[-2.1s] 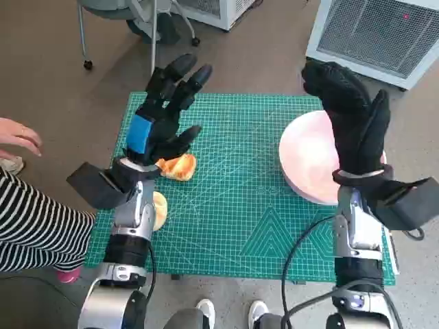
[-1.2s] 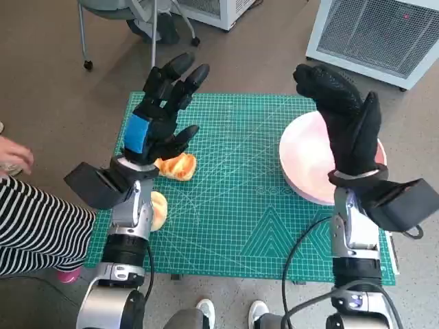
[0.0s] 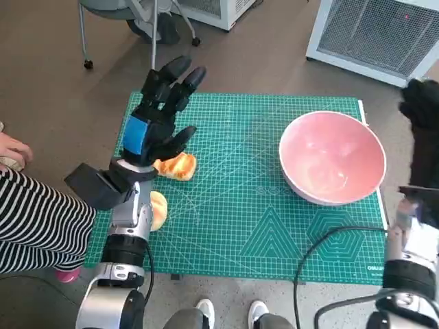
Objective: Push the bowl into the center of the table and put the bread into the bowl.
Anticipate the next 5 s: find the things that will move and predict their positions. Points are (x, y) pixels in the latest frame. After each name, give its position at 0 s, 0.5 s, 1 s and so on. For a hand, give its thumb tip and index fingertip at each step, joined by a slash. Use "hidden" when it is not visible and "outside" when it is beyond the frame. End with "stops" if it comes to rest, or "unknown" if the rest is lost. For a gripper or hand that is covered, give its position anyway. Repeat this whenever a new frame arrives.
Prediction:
pink bowl: (332, 158) (332, 158) (332, 158) (323, 159) (303, 160) (281, 161) (264, 161) (257, 161) stops
left robot hand: (194, 129)/(189, 59) (194, 129)/(188, 60) (190, 128)/(183, 59) (185, 127)/(175, 57) (182, 128)/(170, 57) (180, 129)/(167, 58) (179, 130)/(166, 59) (178, 131)/(165, 61) (183, 134)/(171, 63) (198, 134)/(191, 62) (211, 132)/(210, 56)
right robot hand: (438, 113)/(412, 83) (438, 130)/(427, 104) (438, 134)/(419, 118) (422, 131)/(389, 122) (396, 124)/(364, 117) (372, 116)/(341, 111) (354, 109)/(322, 104) (354, 97)/(320, 92) (367, 81)/(329, 72) (382, 78)/(329, 58) (388, 91)/(317, 64)
human hand: (6, 170)/(24, 166) (4, 168)/(21, 167) (2, 164)/(19, 163) (1, 159)/(12, 155) (0, 157)/(9, 151) (0, 157)/(10, 152) (0, 158)/(11, 153) (1, 159)/(14, 154) (1, 161)/(16, 156) (1, 164)/(16, 160) (1, 166)/(14, 163)

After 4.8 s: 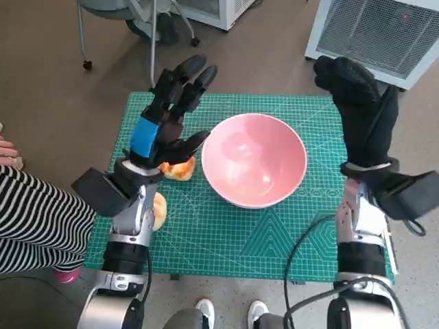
left robot hand: (208, 133)/(204, 58) (217, 132)/(220, 52) (218, 129)/(226, 47) (193, 134)/(205, 60) (168, 139)/(184, 73) (149, 146)/(169, 87) (154, 157)/(177, 106) (158, 168)/(184, 124) (161, 172)/(185, 134) (164, 176)/(188, 140) (167, 178)/(190, 146)
right robot hand: (393, 87)/(324, 60) (379, 98)/(307, 70) (368, 99)/(298, 72) (365, 98)/(295, 72) (362, 97)/(293, 72) (360, 97)/(292, 73) (361, 97)/(293, 72) (362, 97)/(295, 72) (364, 96)/(296, 71) stops
human hand: (1, 166)/(15, 162) (1, 167)/(12, 164) (1, 168)/(10, 167) (0, 166)/(10, 163) (0, 164)/(9, 159) (0, 163)/(8, 156) (0, 166)/(9, 161) (1, 168)/(11, 162) (1, 164)/(15, 157) stops

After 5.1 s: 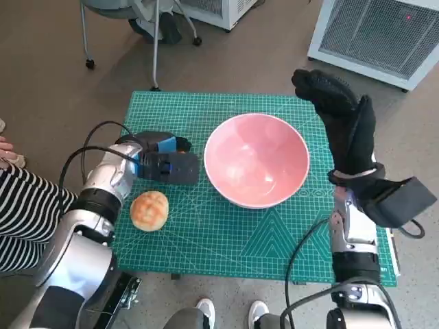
long bread roll: (171, 164) (174, 162) (172, 156) (175, 127) (197, 94) (229, 108) (248, 130) (266, 151) (268, 161) (258, 174) (261, 171)
left robot hand: (168, 178)/(189, 147) (170, 175)/(189, 146) (169, 171)/(185, 143) (170, 143)/(187, 110) (191, 115)/(215, 74) (219, 127)/(249, 88) (237, 147)/(266, 113) (254, 167)/(283, 137) (255, 173)/(288, 144) (227, 163)/(273, 120) (187, 152)/(233, 100)
right robot hand: (366, 97)/(298, 73) (368, 97)/(300, 73) (368, 98)/(300, 73) (369, 99)/(301, 73) (370, 99)/(302, 73) (372, 99)/(303, 75) (375, 102)/(306, 77) (377, 106)/(308, 80) stops
human hand: (2, 166)/(16, 157) (1, 168)/(9, 164) (0, 171)/(8, 169) stops

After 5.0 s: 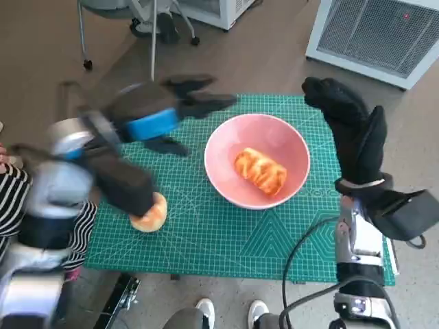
round bread bun: (149, 211) (149, 211) (149, 211) (149, 211) (149, 211) (148, 214) (145, 217) (144, 209) (145, 198) (149, 185) (164, 165)
left robot hand: (187, 152)/(233, 100) (135, 178)/(181, 121) (123, 215)/(172, 164) (128, 224)/(175, 178) (135, 230)/(180, 190) (138, 233)/(179, 201) (140, 228)/(169, 210) (141, 219)/(165, 204) (143, 209)/(166, 194) (148, 196)/(170, 180) (163, 177)/(186, 159)
human hand: (0, 172)/(8, 169) outside (0, 167)/(12, 157) (0, 170)/(12, 160) (0, 171)/(10, 161) (0, 171)/(10, 161) (1, 171)/(10, 160) (1, 171)/(10, 160) (1, 170)/(11, 161) stops

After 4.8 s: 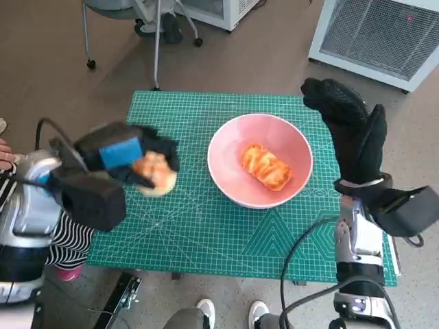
round bread bun: (154, 174) (178, 151) (212, 134) (251, 130) (256, 133) (250, 144) (236, 157) (249, 175) (255, 185) stops
left robot hand: (153, 186)/(176, 169) (177, 164)/(201, 145) (209, 149)/(235, 131) (247, 144)/(275, 132) (251, 147)/(282, 132) (249, 151)/(291, 127) (249, 141)/(296, 99) (237, 120)/(262, 51) (229, 106)/(235, 22) (226, 109)/(225, 26) (223, 116)/(220, 34)
right robot hand: (380, 107)/(307, 82) (386, 106)/(313, 82) (390, 109)/(317, 83) (392, 116)/(320, 87) (397, 117)/(326, 88) (399, 118)/(329, 88) (401, 114)/(330, 84) (412, 100)/(335, 68) (419, 85)/(337, 52) (419, 77)/(336, 45) (416, 75)/(333, 44)

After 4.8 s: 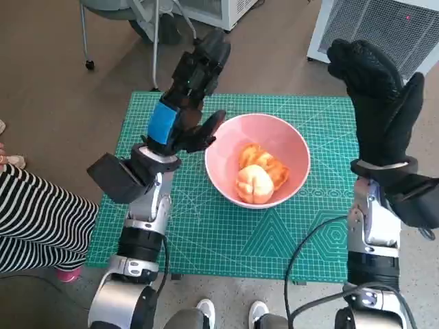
left robot hand: (223, 113)/(221, 31) (224, 120)/(220, 38) (224, 126)/(218, 45) (219, 129)/(215, 49) (214, 132)/(207, 54) (212, 134)/(204, 56) (211, 132)/(202, 55) (210, 131)/(200, 54) stops
right robot hand: (419, 75)/(335, 43) (411, 76)/(330, 45) (404, 78)/(326, 47) (396, 81)/(321, 51) (391, 84)/(318, 55) (386, 86)/(315, 58) (385, 84)/(314, 57) (383, 83)/(313, 56) (381, 82)/(311, 56) stops
human hand: (0, 169)/(7, 161) (0, 170)/(7, 161) (1, 170)/(7, 161) (0, 169)/(6, 161) (1, 169)/(8, 161) (0, 170)/(8, 164) (0, 172)/(10, 167) (1, 173)/(12, 170) (1, 175)/(14, 173) (1, 175)/(12, 174) (1, 177)/(11, 176)

